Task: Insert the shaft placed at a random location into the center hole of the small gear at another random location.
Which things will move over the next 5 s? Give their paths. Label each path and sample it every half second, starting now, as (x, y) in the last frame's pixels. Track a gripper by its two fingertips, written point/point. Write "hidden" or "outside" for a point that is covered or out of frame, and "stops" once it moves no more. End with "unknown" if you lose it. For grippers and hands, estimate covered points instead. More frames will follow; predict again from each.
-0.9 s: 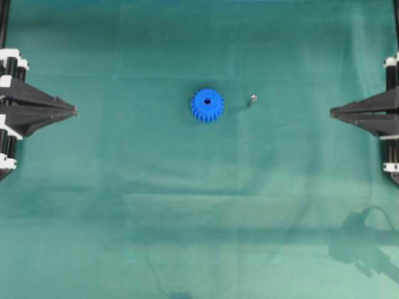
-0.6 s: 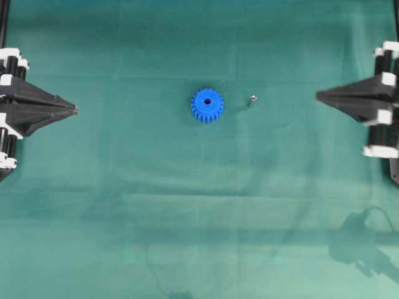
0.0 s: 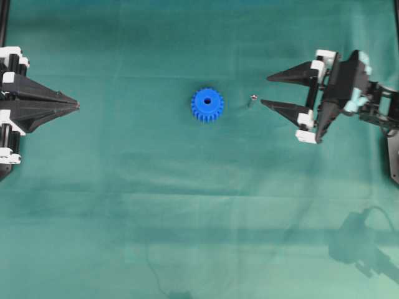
small metal shaft: (252, 101) (252, 101) (252, 100) (254, 99) (257, 88) (229, 87) (208, 87) (204, 93) (205, 95) (208, 89) (208, 89)
robot's right gripper: (251, 89)/(259, 60) (237, 93)/(247, 69) (237, 84)/(241, 76) (238, 84)/(242, 75) (242, 72)/(245, 62) (215, 70)/(218, 60) (186, 71)/(189, 61) (185, 78)/(188, 68) (185, 81)/(189, 71) (189, 69)/(192, 58) (188, 73)/(192, 63)

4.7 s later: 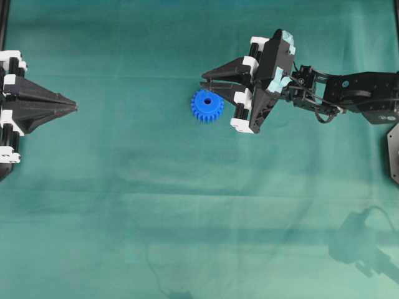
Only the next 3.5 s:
small metal shaft: (208, 85) (207, 91) (207, 97) (206, 101) stops
robot's right gripper: (188, 68)/(192, 58) (189, 79)/(192, 69) (188, 83)/(192, 73) (189, 87)/(193, 78) (190, 87)/(193, 78) (187, 98)/(199, 68) (186, 83)/(198, 50) (213, 91)/(223, 54)

